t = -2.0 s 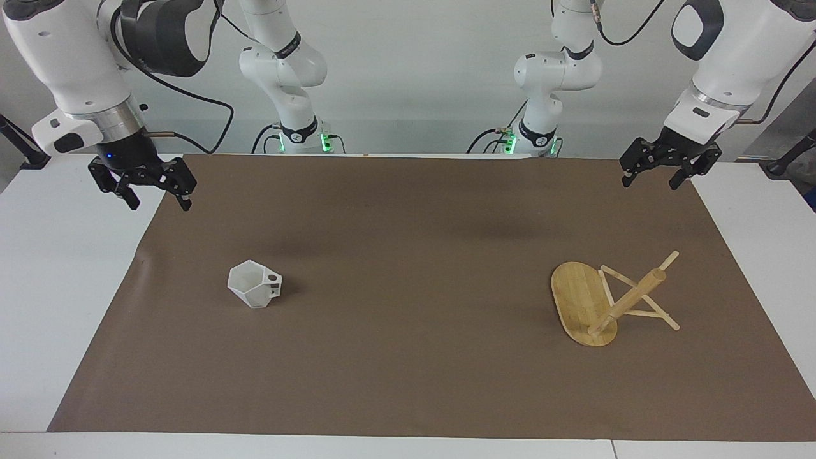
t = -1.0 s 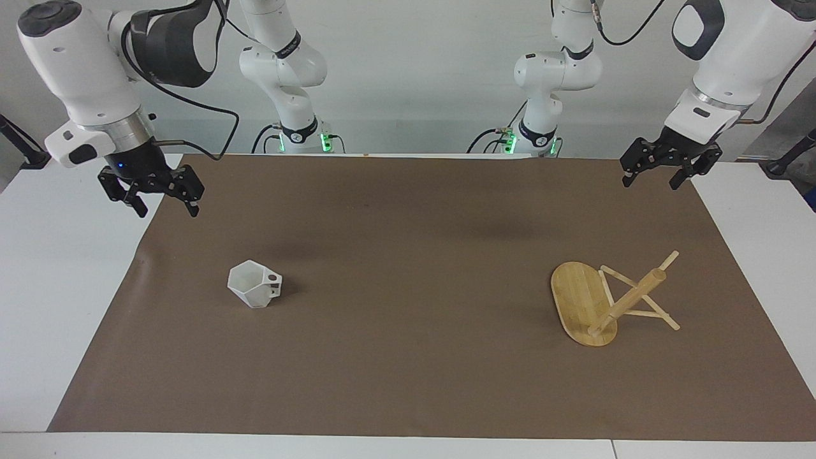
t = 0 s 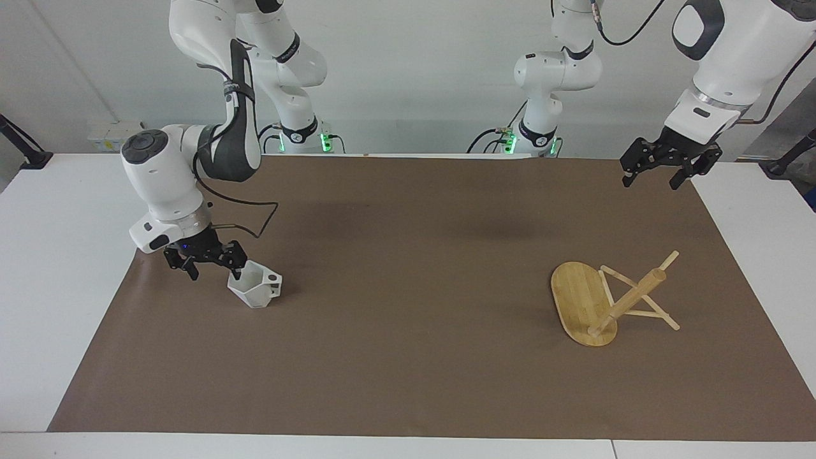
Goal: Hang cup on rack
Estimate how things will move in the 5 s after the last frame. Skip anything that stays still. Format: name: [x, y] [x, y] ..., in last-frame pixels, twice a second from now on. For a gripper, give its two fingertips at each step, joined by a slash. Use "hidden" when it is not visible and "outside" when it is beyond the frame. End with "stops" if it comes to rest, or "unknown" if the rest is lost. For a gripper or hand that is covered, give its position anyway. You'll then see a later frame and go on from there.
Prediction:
white hexagonal cup: [254, 284] [254, 284] [253, 284] [249, 284] [251, 282] [319, 258] [362, 242] [433, 192] [465, 169] [481, 158] [489, 157]
robot's left gripper: [629, 183]/[673, 185] [629, 183]/[673, 185] [629, 183]/[673, 185] [629, 183]/[673, 185] [629, 183]/[673, 185] [629, 183]/[673, 185] [629, 183]/[673, 185] [629, 183]/[673, 185] [625, 183]/[670, 185] [592, 183]/[638, 190] [576, 180]/[618, 201]
robot's right gripper: [197, 277]/[236, 277] [205, 280]/[243, 281] [218, 286]/[238, 286] [228, 286]/[229, 286] [239, 278]/[240, 278] [305, 262]/[306, 261] [374, 233]/[375, 232] [416, 206]/[417, 205] [452, 182]/[452, 181] [466, 175]/[467, 174] [471, 176]/[472, 175]

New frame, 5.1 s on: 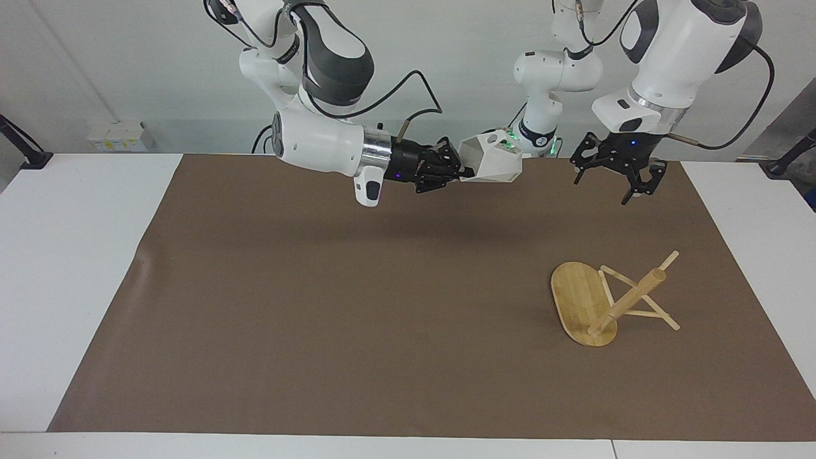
white hexagonal cup: [491, 157] [491, 159] [491, 160] [493, 162] [496, 162] [496, 162] [498, 164] [512, 179] [536, 207] [556, 240] [557, 256]
robot's left gripper: [576, 176]/[613, 202] [558, 163]/[585, 196] [534, 155]/[556, 190] [510, 151]/[530, 186] [496, 152]/[518, 186] [499, 159]/[516, 185] [500, 161]/[518, 186] [516, 170]/[539, 193] [531, 188]/[559, 206] [541, 224]/[569, 237] [541, 246]/[569, 255]
robot's right gripper: [471, 176]/[472, 175] [471, 178]/[471, 176] [471, 178]/[471, 177] [475, 179]/[476, 178] [475, 180]/[476, 179] [475, 179]/[476, 178] [472, 183]/[479, 176] [455, 196]/[479, 170] [359, 260]/[394, 242] [244, 286]/[287, 279] [181, 265]/[228, 264]

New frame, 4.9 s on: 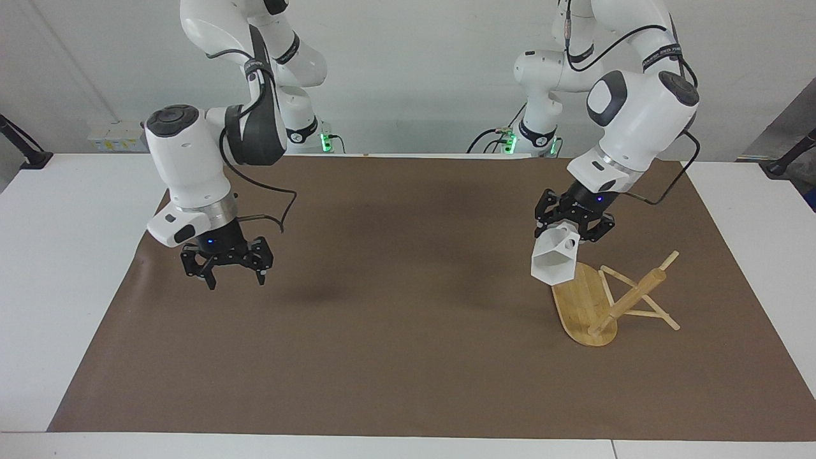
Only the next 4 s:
white hexagonal cup: [555, 254] [573, 273] [594, 277] [603, 281] [606, 282] [608, 292] stops
robot's left gripper: [540, 244]/[568, 254] [548, 256]/[575, 262] [567, 260]/[593, 264] [576, 263]/[601, 267] [576, 262]/[608, 266] [589, 234]/[629, 239] [619, 197]/[664, 201] [631, 179]/[678, 183] [625, 171]/[670, 175]
robot's right gripper: [185, 272]/[232, 271] [163, 233]/[212, 234] [151, 204]/[201, 207] stops

